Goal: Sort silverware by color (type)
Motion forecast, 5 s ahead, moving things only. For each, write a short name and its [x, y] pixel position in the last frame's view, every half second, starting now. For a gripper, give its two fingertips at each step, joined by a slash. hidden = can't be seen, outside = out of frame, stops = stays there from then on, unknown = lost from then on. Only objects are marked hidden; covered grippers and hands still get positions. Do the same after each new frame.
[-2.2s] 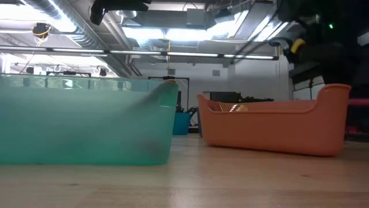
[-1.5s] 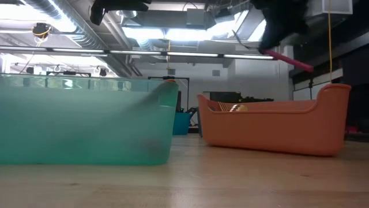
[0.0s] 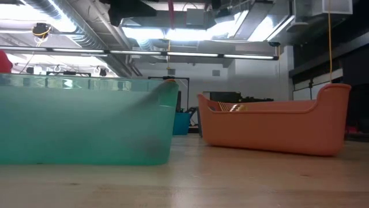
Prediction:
pink-handled utensil: [171, 10] [166, 9] [160, 8] [158, 9] [157, 11] [155, 11] [154, 12] [153, 13] [153, 29] [154, 48] [155, 59]
robot's left gripper: [158, 13]/[160, 0] [164, 7]/outside [163, 10]/outside [163, 12]/[166, 5] [163, 13]/[167, 7] [163, 14]/[166, 8] [164, 11]/[165, 10] [164, 12]/[164, 11] [163, 13]/[164, 12] [163, 36]/[164, 35] [161, 79]/[162, 79]
robot's right gripper: outside outside outside outside outside outside outside outside outside [206, 22]/[210, 24] [215, 34]/[219, 35]

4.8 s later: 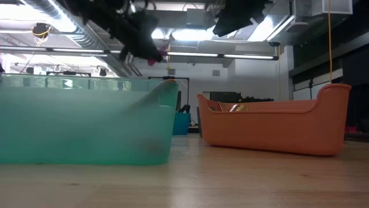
robot's left gripper: [161, 60]/[162, 59] [158, 104]/[159, 103] [153, 116]/[154, 116] [154, 117]/[156, 116] [145, 104]/[146, 103] [138, 105]/[140, 104] [133, 107]/[134, 106] [131, 109]/[133, 107] [134, 107]/[137, 105] [138, 106]/[141, 104] [134, 107]/[137, 106]

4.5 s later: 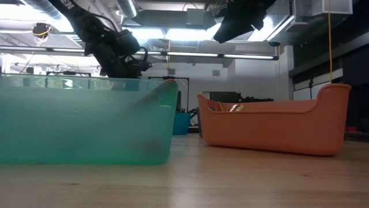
robot's left gripper: [138, 106]/[141, 104] [134, 107]/[137, 106] [135, 107]/[137, 106] [134, 107]/[136, 106] [132, 107]/[138, 106] [135, 104]/[141, 102] [152, 84]/[156, 78] [132, 86]/[135, 81] [98, 104]/[99, 103] [68, 119]/[59, 121] [55, 127]/[45, 129]

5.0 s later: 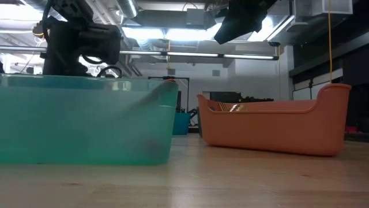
fork with coral-red handle: hidden hidden hidden hidden hidden hidden hidden [193, 54] [196, 48] [202, 34] [204, 30]
robot's left gripper: [55, 127]/[45, 129] [63, 130]/[54, 132] [60, 131]/[49, 134] [60, 134]/[49, 137] [53, 138]/[50, 139] [59, 135]/[58, 136] [103, 115]/[103, 115] [186, 65]/[187, 64] [200, 43]/[200, 42] [205, 29]/[205, 28] [206, 23]/[207, 22]
robot's right gripper: [216, 41]/[219, 43] [216, 41]/[219, 43] [216, 41]/[219, 43] [216, 41]/[219, 43] [216, 41]/[219, 43] [216, 41]/[219, 43] [216, 41]/[219, 43] [210, 34]/[213, 38] [200, 21]/[205, 26] stops

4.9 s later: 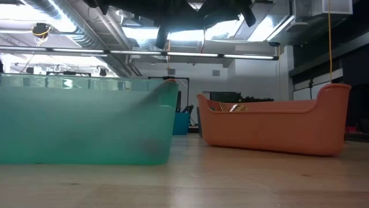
fork with coral-red handle: [204, 30] [204, 29] [205, 30] [208, 32] [213, 37] [219, 38] [215, 25] [194, 11] [172, 26] [161, 56] [154, 74]
robot's left gripper: [206, 23]/[207, 22] [206, 24]/[206, 23] [205, 25]/[207, 21] [205, 28]/[208, 20] [202, 35]/[205, 28] [172, 47]/[174, 41] [127, 33]/[127, 28] [113, 31]/[112, 27] [110, 35]/[109, 31] [110, 35]/[109, 31] [107, 32]/[106, 27]
robot's right gripper: [198, 19]/[203, 25] [200, 22]/[200, 22] [198, 19]/[198, 19] [197, 19]/[197, 19] [202, 26]/[202, 26] [206, 32]/[206, 32] [203, 18]/[203, 18] [174, 3]/[174, 3] [138, 8]/[138, 8] [128, 58]/[128, 58] [127, 67]/[128, 67]

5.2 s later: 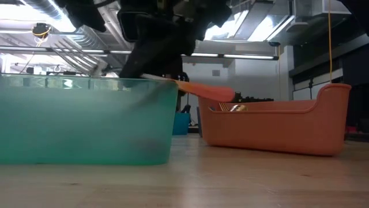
fork with coral-red handle: [151, 77] [142, 82] [130, 99] [120, 115] [118, 118] stops
robot's left gripper: [105, 30]/[104, 25] [103, 28]/[101, 22] [103, 28]/[101, 22] [103, 28]/[101, 22] [103, 29]/[100, 23] [104, 28]/[103, 22] [124, 37]/[125, 32] [116, 87]/[117, 87] [103, 123]/[103, 125] [91, 135]/[91, 138] [95, 136]/[95, 140]
robot's right gripper: [126, 82]/[126, 82] [119, 91]/[119, 91] [118, 89]/[121, 94] [118, 89]/[122, 97] [136, 48]/[138, 57] [214, 46]/[212, 50] [272, 73]/[267, 74] [290, 76]/[286, 77] [283, 74]/[280, 75] [288, 81]/[286, 82] [287, 80]/[285, 82]

